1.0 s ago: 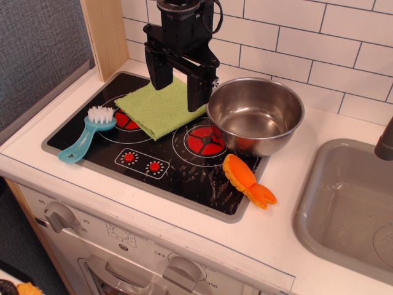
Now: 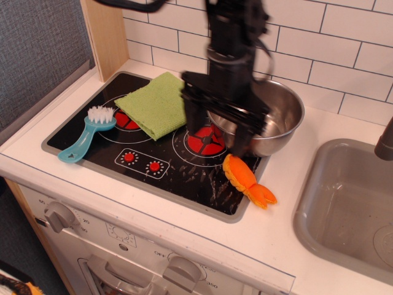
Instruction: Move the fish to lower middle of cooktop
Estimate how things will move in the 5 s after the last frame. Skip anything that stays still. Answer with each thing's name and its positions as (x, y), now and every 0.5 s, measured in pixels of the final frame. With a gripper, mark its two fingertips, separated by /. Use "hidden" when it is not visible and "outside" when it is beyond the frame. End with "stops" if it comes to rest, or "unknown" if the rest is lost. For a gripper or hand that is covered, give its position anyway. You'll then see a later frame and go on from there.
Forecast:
orange plush fish: (247, 181) (247, 180) (247, 178) (247, 180) (248, 183) (248, 195) (247, 196) (210, 160) (150, 154) (151, 158) (152, 163)
black robot gripper: (193, 133)/(237, 155) (228, 161)/(273, 184) (232, 166)/(277, 186) (227, 166)/(273, 187) (221, 166)/(271, 187) (225, 184)/(269, 198) (233, 187)/(261, 196) (202, 147)/(229, 160) (149, 144)/(170, 157) (151, 142)/(179, 157) (154, 137)/(192, 154)

